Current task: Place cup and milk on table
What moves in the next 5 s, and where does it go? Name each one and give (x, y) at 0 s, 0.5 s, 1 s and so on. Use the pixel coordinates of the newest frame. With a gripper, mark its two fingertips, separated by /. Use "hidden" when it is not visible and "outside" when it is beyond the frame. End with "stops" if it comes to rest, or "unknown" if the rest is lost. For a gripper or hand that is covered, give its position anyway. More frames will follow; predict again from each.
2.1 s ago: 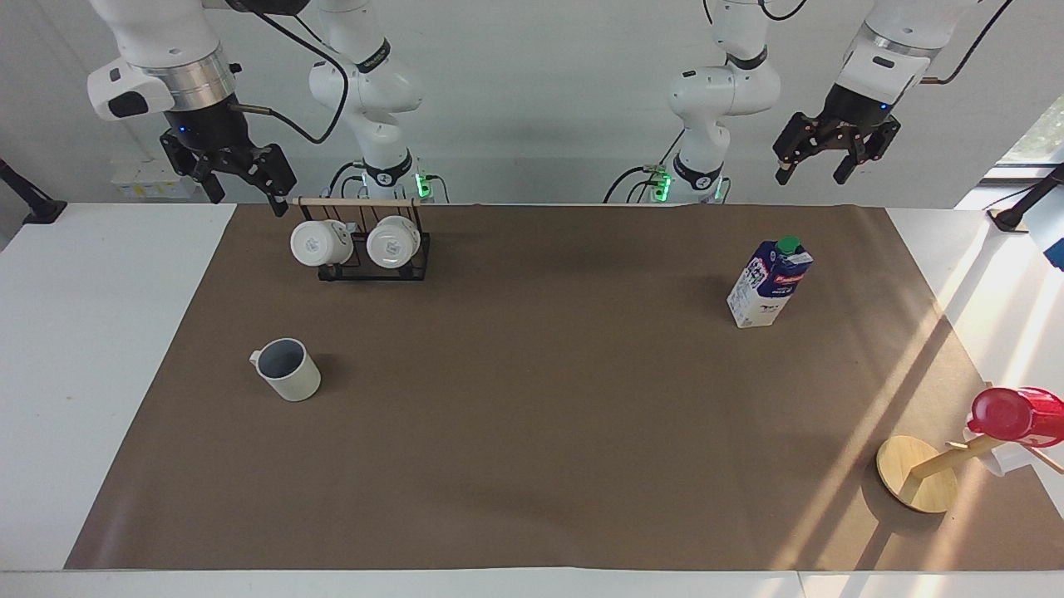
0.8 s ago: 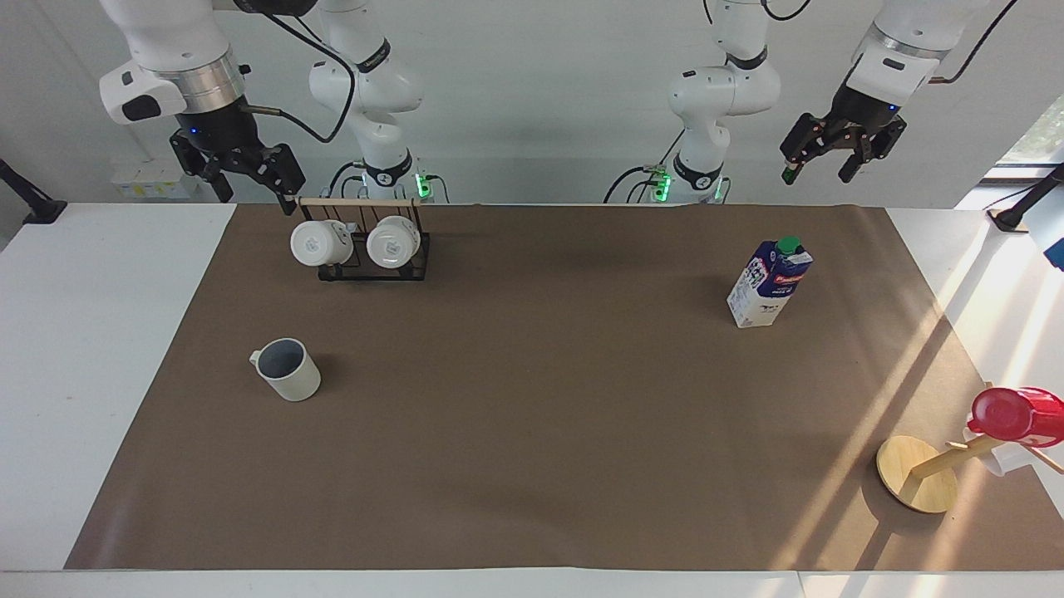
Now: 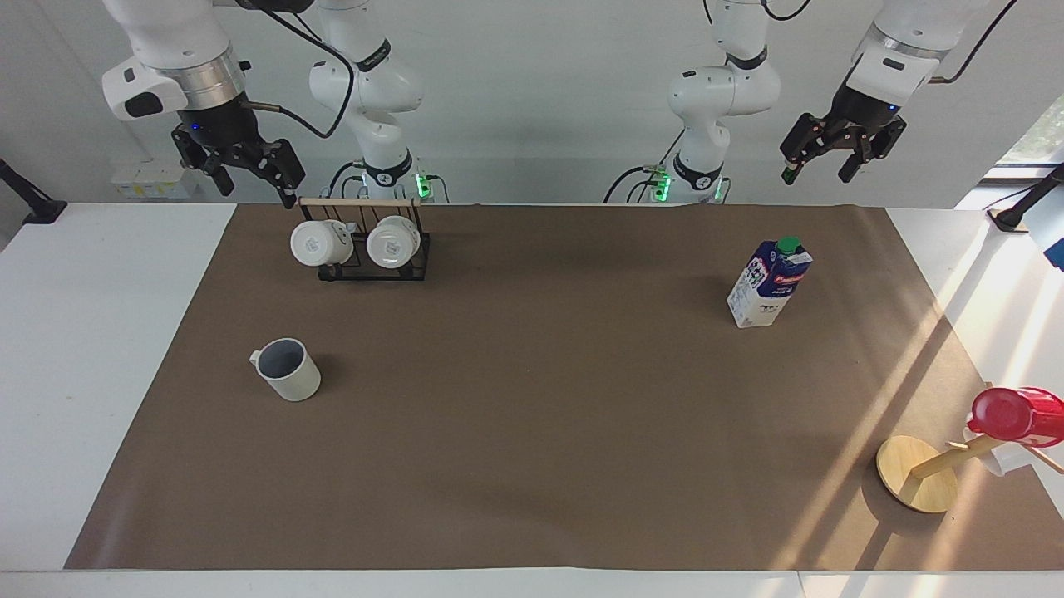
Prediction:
white mug with dark interior: (288, 369) (288, 369) (288, 369) (288, 369) (288, 369) (288, 369) (288, 369) (288, 369) (287, 371) (308, 373) (377, 363)
robot's left gripper: (791, 180)/(843, 177) (790, 180)/(842, 177) (790, 180)/(842, 177) (785, 189)/(836, 186) (776, 212)/(826, 209) (771, 222)/(820, 219) (771, 223)/(820, 219) (770, 224)/(819, 221) (776, 225)/(824, 221) stops
robot's right gripper: (230, 191)/(288, 204) (230, 192)/(288, 204) (228, 201)/(286, 213) (230, 244)/(288, 251) (244, 296)/(298, 303) (260, 351)/(311, 357) (279, 365)/(327, 370) (287, 371)/(327, 375) (305, 376)/(310, 376) (321, 379)/(323, 379) (409, 365)/(412, 365)

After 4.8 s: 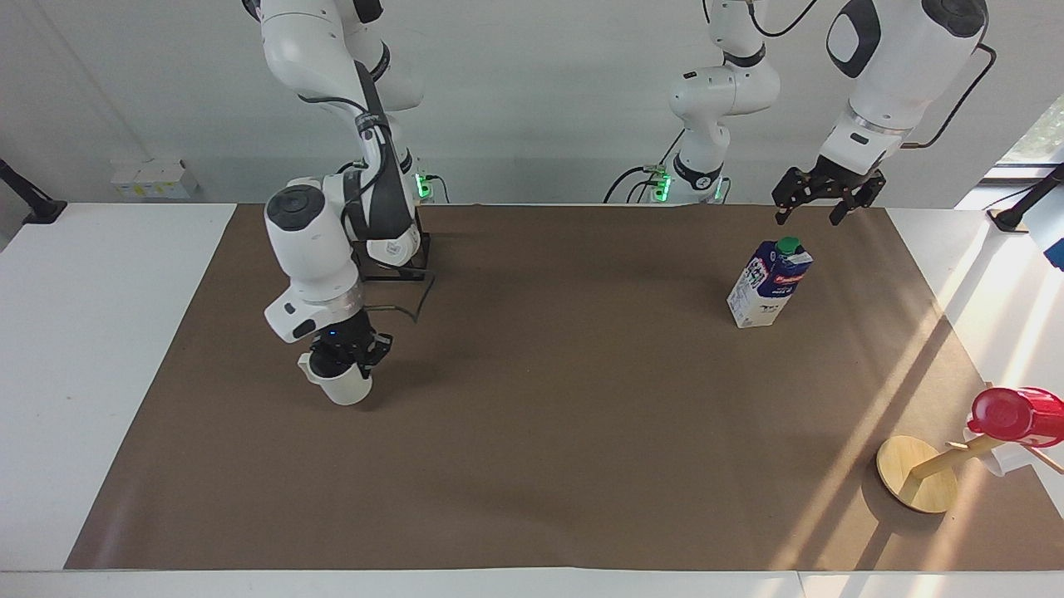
white mug with dark interior: (339, 375) (434, 345) (510, 317) (550, 304) stops
blue and white milk carton: (768, 284) (768, 284) (768, 284) (768, 284) (768, 284) (768, 284) (768, 284) (768, 283) (742, 274) (700, 266) (665, 273)
robot's left gripper: (783, 220)/(832, 220) (779, 222)/(829, 222) (779, 231)/(827, 232) (772, 241)/(819, 242) (768, 248)/(815, 249) (765, 253)/(811, 254) (760, 257)/(802, 259) (767, 260)/(791, 261) (747, 249)/(770, 247) (695, 238)/(718, 235) (661, 245)/(683, 242)
robot's right gripper: (360, 375)/(362, 375) (470, 344)/(472, 345) (539, 311)/(541, 311) (575, 308)/(577, 308) (576, 310)/(578, 310) (568, 312)/(580, 313) (554, 306)/(594, 308) (478, 277)/(523, 284) (395, 260)/(446, 275) (309, 245)/(363, 258) (264, 221)/(319, 233)

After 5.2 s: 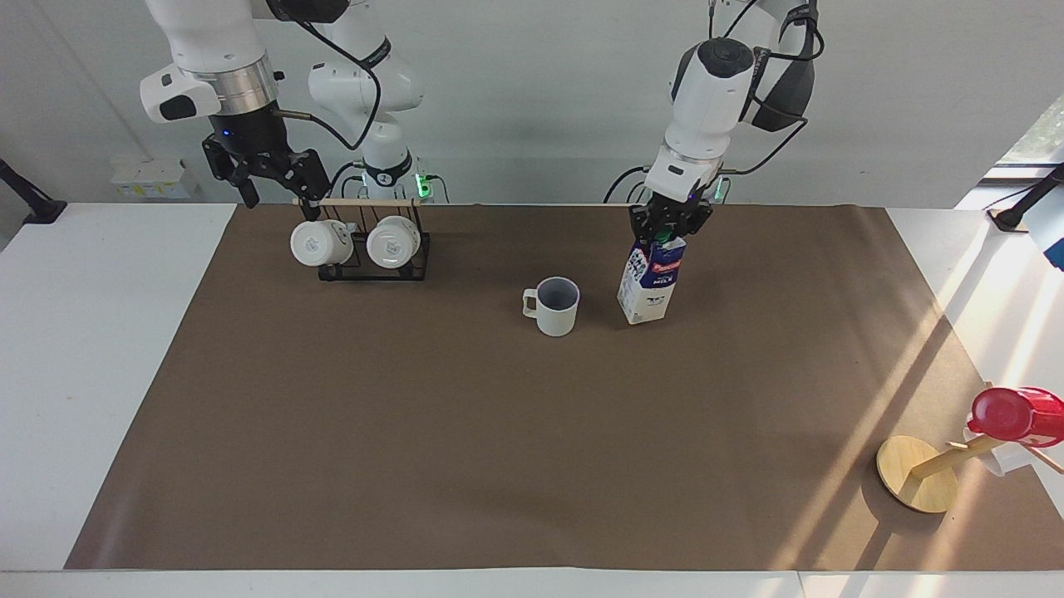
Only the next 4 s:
blue and white milk carton: (652, 279) (624, 287) stops
robot's left gripper: (645, 252)/(668, 250) (616, 263)/(639, 260) (609, 267)/(634, 264) (603, 267)/(638, 263) (602, 248)/(649, 241) (639, 212)/(690, 207) (718, 197)/(773, 194) (771, 193)/(824, 187) (783, 191)/(837, 188)

